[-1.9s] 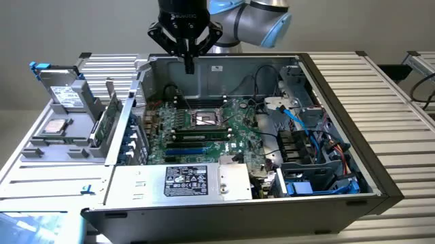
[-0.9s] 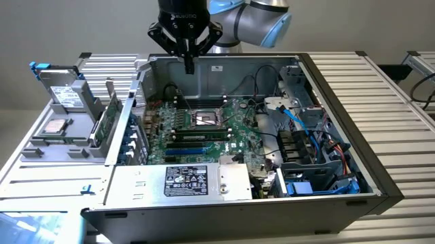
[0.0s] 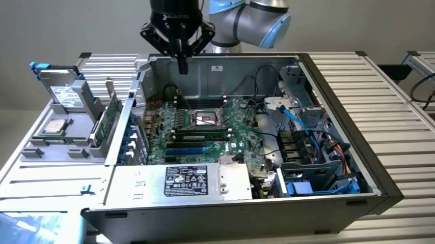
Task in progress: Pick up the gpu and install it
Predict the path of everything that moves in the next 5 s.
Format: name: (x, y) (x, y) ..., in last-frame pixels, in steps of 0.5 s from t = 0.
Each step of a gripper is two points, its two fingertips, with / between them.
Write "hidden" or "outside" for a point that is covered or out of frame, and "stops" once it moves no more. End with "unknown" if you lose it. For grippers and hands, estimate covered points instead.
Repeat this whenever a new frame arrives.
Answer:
gripper: (185, 71)/(184, 71) (176, 71)/(175, 71) (167, 71)/(166, 71) (156, 72)/(155, 72) (145, 73)/(144, 73) (134, 74)/(133, 74) (123, 75)/(122, 75) (112, 75)/(111, 75) (103, 76)/(102, 76) (97, 77)/(96, 77) (94, 80)/(93, 80)

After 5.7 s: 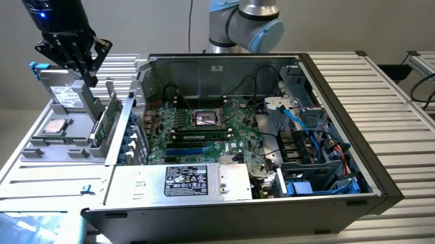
gripper: (95, 83)/(94, 83) (95, 83)/(94, 83) (95, 83)/(94, 83) (94, 83)/(93, 83) (91, 83)/(90, 83) (86, 83)/(86, 83) (86, 83)/(85, 83) (86, 83)/(85, 83) (87, 83)/(85, 83) (92, 84)/(80, 83) (94, 87)/(80, 86)

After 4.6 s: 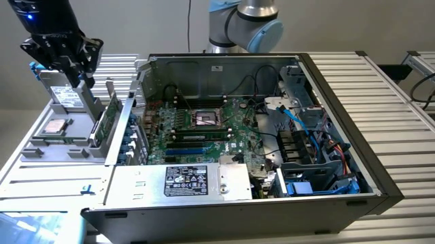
gripper: (93, 84)/(79, 84) (94, 87)/(81, 87) (96, 91)/(82, 90) (97, 94)/(84, 93) (98, 97)/(85, 96) (99, 99)/(86, 98) (99, 100)/(86, 99) (99, 102)/(87, 101) (101, 104)/(88, 103) (103, 107)/(91, 106) (106, 110)/(91, 108)

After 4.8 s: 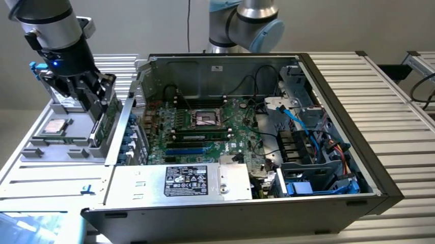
gripper: (105, 108)/(91, 107) (107, 111)/(92, 110) (109, 114)/(93, 112) (109, 117)/(94, 115) (110, 118)/(95, 117) (111, 120)/(96, 118) (111, 120)/(97, 119) stops

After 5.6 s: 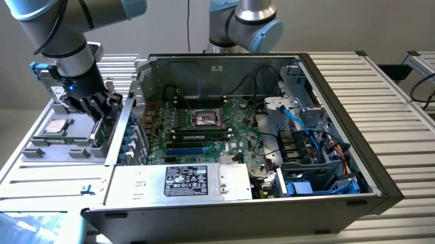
green graphics card: (106, 121) (106, 120) (105, 119) (102, 114) (99, 109) (95, 103) (92, 96) (88, 88) (86, 81) (89, 75) (92, 69)
gripper: (111, 122)/(101, 121) (110, 121)/(103, 121) (110, 121)/(102, 120) (107, 117)/(100, 116) (104, 110)/(96, 110) (101, 104)/(93, 103) (97, 97)/(89, 96) (94, 89)/(85, 88) (91, 81)/(82, 80) (93, 75)/(84, 74) (96, 67)/(86, 66)

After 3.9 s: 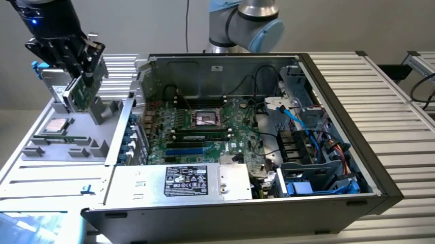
green graphics card: (86, 82) (89, 76) (92, 70) (95, 65) (98, 59) (107, 57) (117, 56) (128, 55) (140, 57) (153, 58) (166, 58)
gripper: (91, 83)/(83, 82) (92, 76)/(83, 75) (95, 69)/(85, 68) (99, 62)/(89, 61) (104, 55)/(93, 53) (111, 49)/(101, 48) (122, 48)/(111, 46) (135, 48)/(124, 47) (149, 49)/(138, 47) (161, 49)/(150, 48) (175, 50)/(164, 49)

